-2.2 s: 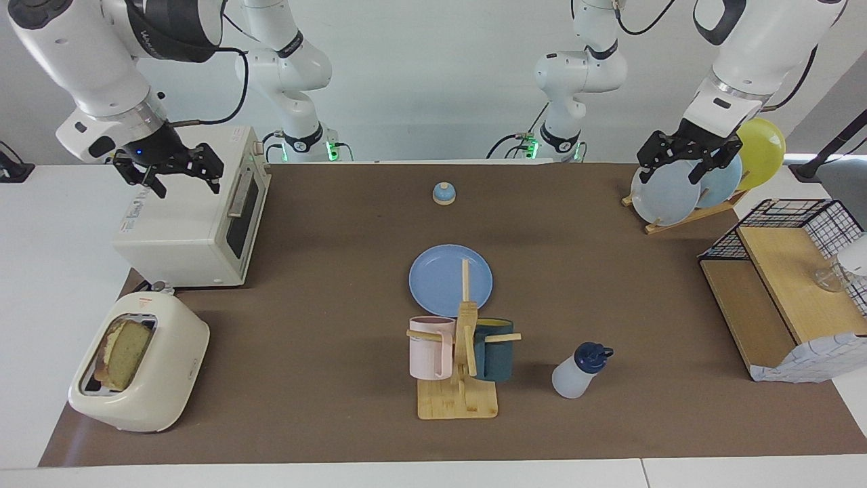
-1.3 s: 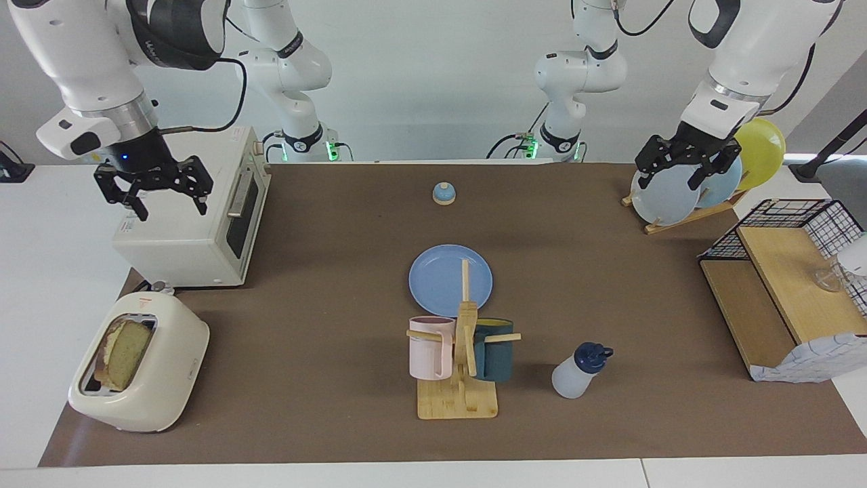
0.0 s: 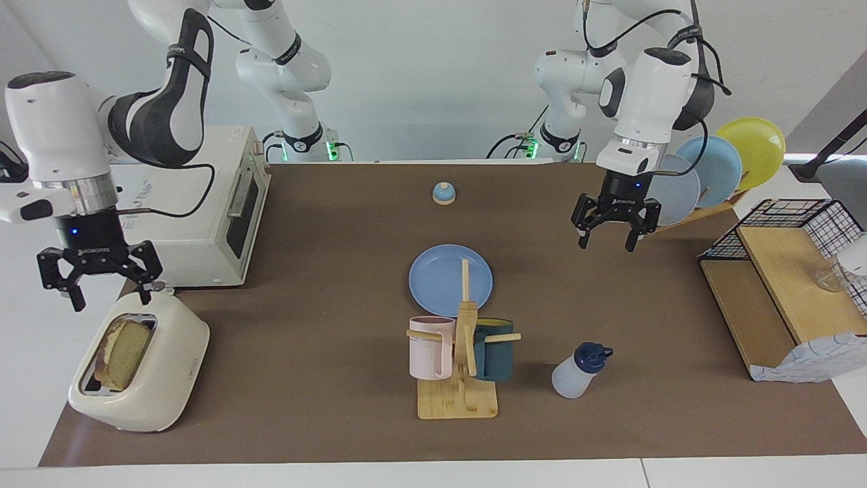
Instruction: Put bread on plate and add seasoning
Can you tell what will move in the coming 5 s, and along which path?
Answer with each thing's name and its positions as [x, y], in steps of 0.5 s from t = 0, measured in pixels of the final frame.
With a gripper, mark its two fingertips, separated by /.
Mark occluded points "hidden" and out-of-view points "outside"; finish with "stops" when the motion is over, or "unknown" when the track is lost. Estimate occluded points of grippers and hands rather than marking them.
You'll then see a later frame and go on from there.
slice of bread: [123, 355] [123, 355] [130, 356] [155, 323] [234, 285] [364, 263] [408, 264] [461, 266] [464, 266] [457, 268] [449, 268]
seasoning bottle with blue cap: [578, 371] [578, 371] [578, 371] [578, 371] [578, 371] [578, 371] [578, 371] [578, 371] [578, 371] [583, 374] [600, 378]
robot's left gripper: [584, 259]/[626, 261] [565, 291]/[606, 295] [540, 308]/[579, 313] [540, 331]/[579, 332] [542, 345]/[581, 344] [550, 358]/[589, 355] [553, 367]/[593, 363] [555, 374]/[595, 370] [555, 374]/[595, 370] [571, 381]/[594, 378] [589, 385]/[608, 382]
robot's right gripper: [96, 334]/[154, 328] [107, 343]/[156, 337] [129, 343]/[136, 342] [140, 297]/[145, 295] [268, 258]/[272, 257] [363, 255]/[367, 254] [416, 253]/[419, 253] [458, 250]/[461, 249] [460, 251]/[464, 251] [456, 256]/[459, 255] [442, 258]/[445, 257]

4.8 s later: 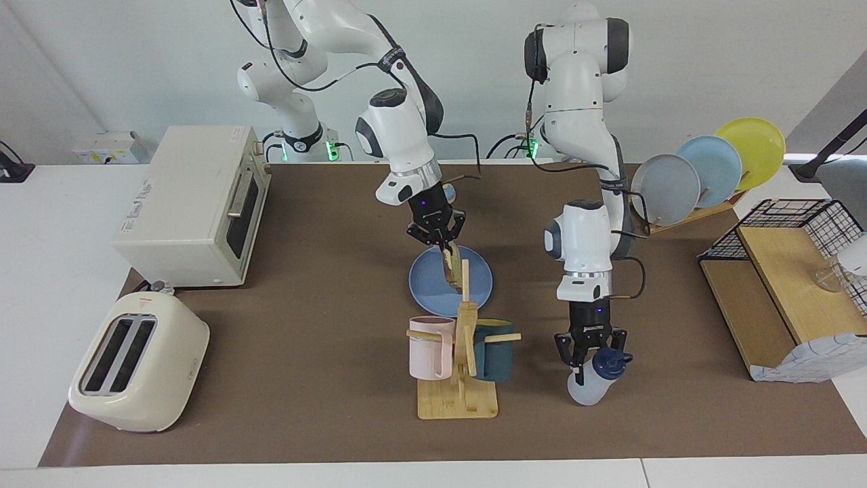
slice of bread: [452, 267] [442, 270] [438, 270] [433, 277] stops
seasoning bottle with blue cap: [596, 377] [607, 379] [620, 378] [625, 337] [611, 262] [572, 195] [534, 179] [520, 172] stops
robot's left gripper: [583, 383]/[605, 380] [594, 387]/[614, 384] [609, 383]/[631, 381] [611, 340]/[634, 342] [600, 254]/[621, 264] [567, 192]/[581, 207] [536, 177]/[544, 194] [520, 169]/[527, 185] stops
robot's right gripper: [448, 256]/[451, 256] [429, 263]/[432, 263] [416, 263]/[438, 259] [407, 256]/[446, 250] [418, 229]/[460, 222] [409, 194]/[445, 188] [438, 166]/[471, 167] [449, 159]/[484, 158] [457, 143]/[492, 138] [471, 142]/[497, 138] [480, 141]/[499, 137]

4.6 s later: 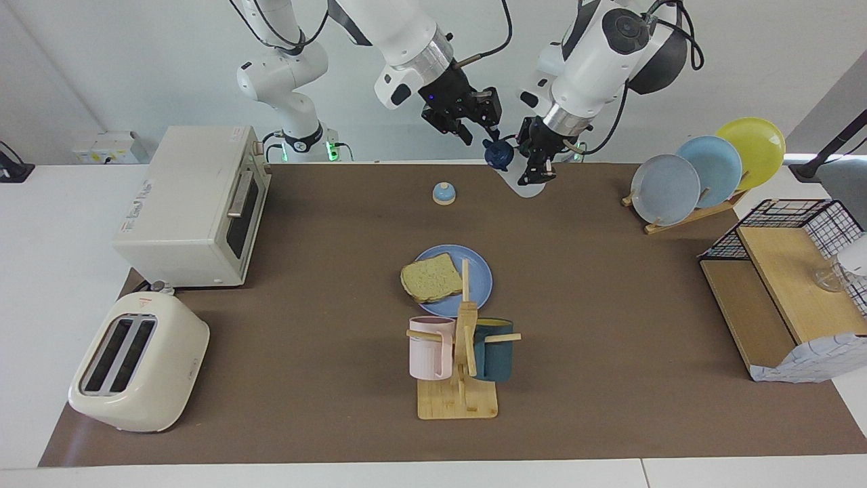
seasoning bottle with blue cap: [516, 168] [516, 168] [516, 168] [518, 169] [518, 170] [519, 171] [518, 170] [518, 169] [521, 172] [534, 178] [540, 195]
robot's left gripper: [518, 166]/[523, 183] [518, 166]/[523, 183] [519, 166]/[524, 183] [519, 167]/[524, 183] [519, 167]/[524, 184] [520, 168]/[525, 185] [518, 168]/[524, 184] [519, 168]/[524, 185] [523, 170]/[528, 187] [537, 179]/[544, 194] [543, 192]/[550, 207]
robot's right gripper: [471, 142]/[497, 138] [481, 141]/[500, 137] [486, 143]/[497, 141] [489, 143]/[494, 142] [490, 145]/[495, 144] [495, 146]/[500, 145] [487, 153]/[491, 152] [462, 165]/[481, 160] [386, 190]/[426, 183] [270, 189]/[317, 187] [219, 184]/[268, 184]

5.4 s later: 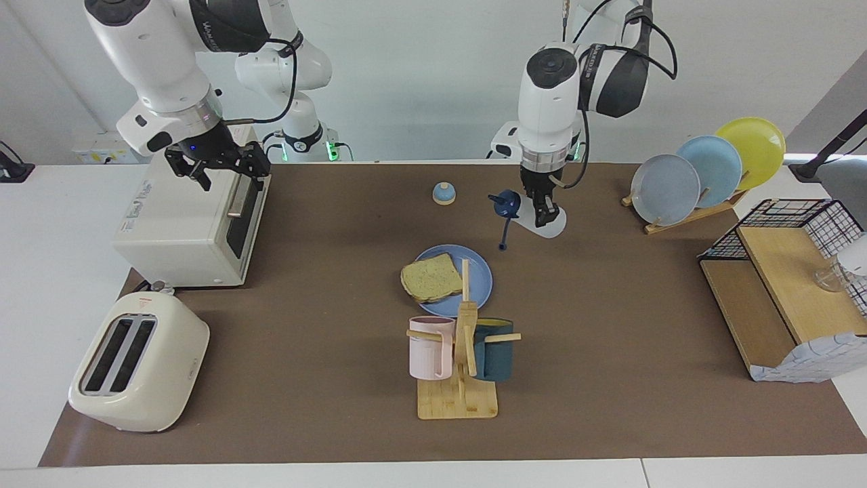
seasoning bottle with blue cap: [532, 214] [520, 238] [512, 267] [519, 264] [525, 256] [528, 259] [519, 258] [522, 259] [526, 269] [515, 264] [523, 265]
robot's left gripper: [535, 210]/[542, 225] [526, 235]/[532, 249] [517, 263]/[523, 276] [527, 260]/[532, 274] [538, 251]/[543, 263] [539, 257]/[543, 269] [531, 254]/[532, 265] [529, 253]/[529, 264] [541, 267]/[541, 279] [515, 254]/[513, 265] [538, 264]/[539, 276]

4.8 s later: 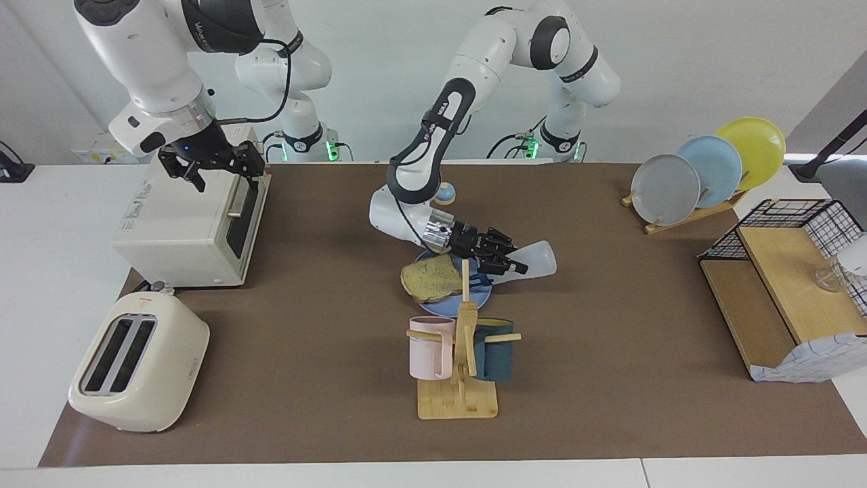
seasoning bottle with blue cap: [518, 264] [532, 267] [558, 271] [582, 285] [587, 313] [585, 342] [583, 361] [584, 365] stops
robot's left gripper: [528, 259]/[527, 270] [543, 267]/[546, 278] [559, 266]/[569, 275] [582, 282]/[603, 288] [579, 331]/[602, 332] [575, 351]/[596, 351] [576, 369]/[596, 369] [574, 370]/[594, 371] [575, 370]/[593, 371] [566, 364]/[609, 366] [566, 362]/[608, 364]

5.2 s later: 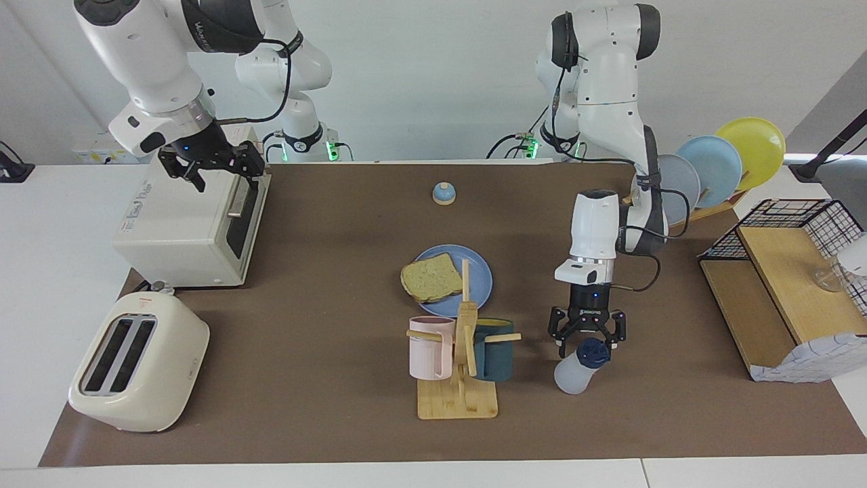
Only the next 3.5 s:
robot's left gripper: [566, 358]/[607, 360] [545, 313]/[587, 314] [548, 253]/[591, 251] [590, 199]/[639, 194] [640, 178]/[688, 177] [641, 177]/[688, 177] [642, 167]/[690, 168] [637, 165]/[683, 166]

